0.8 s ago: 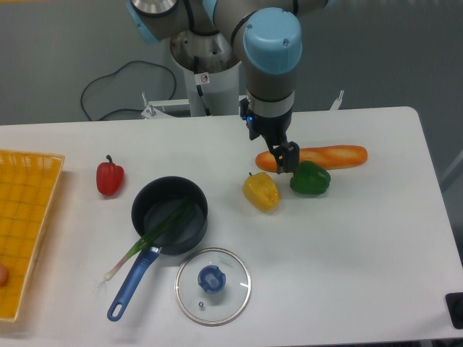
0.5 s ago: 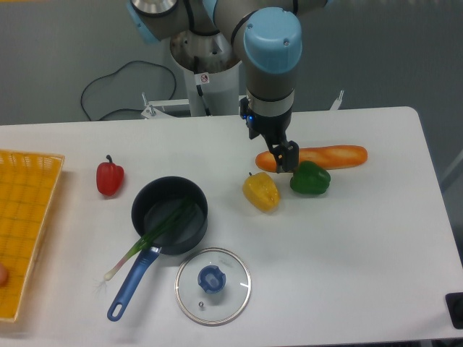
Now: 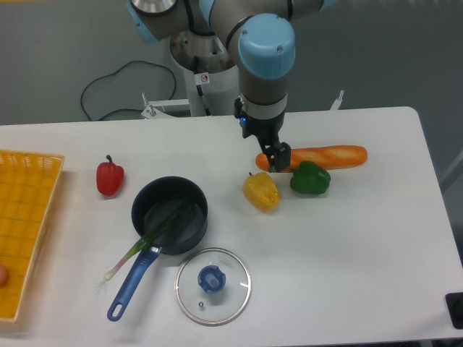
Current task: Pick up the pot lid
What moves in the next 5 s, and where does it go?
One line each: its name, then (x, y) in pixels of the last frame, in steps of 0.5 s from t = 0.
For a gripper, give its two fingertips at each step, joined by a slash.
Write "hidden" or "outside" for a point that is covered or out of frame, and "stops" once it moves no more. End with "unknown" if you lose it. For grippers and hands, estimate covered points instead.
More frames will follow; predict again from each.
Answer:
gripper: (273, 168)/(249, 136) (261, 169)/(239, 137) (256, 189)/(227, 162) (243, 229)/(215, 199) (235, 247)/(208, 217) (227, 266)/(200, 236) (231, 282)/(203, 253) (231, 289)/(203, 260) (233, 296)/(205, 266) (231, 294)/(204, 265) (229, 293)/(203, 264)

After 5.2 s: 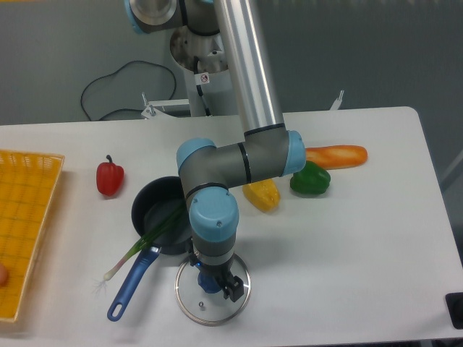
glass pot lid with blue knob: (213, 286) (213, 286) (213, 286) (213, 286) (212, 286) (213, 287) (220, 287) (242, 281) (256, 260) (250, 234) (237, 224)
gripper: (229, 293)/(203, 265) (226, 293)/(200, 264) (226, 292)/(200, 263) (226, 292)/(199, 265) (226, 291)/(200, 265) (222, 289)/(204, 271) (226, 291)/(210, 275) (251, 285)/(234, 268) (269, 264)/(252, 247) (261, 236)/(244, 219) (243, 225)/(228, 206)

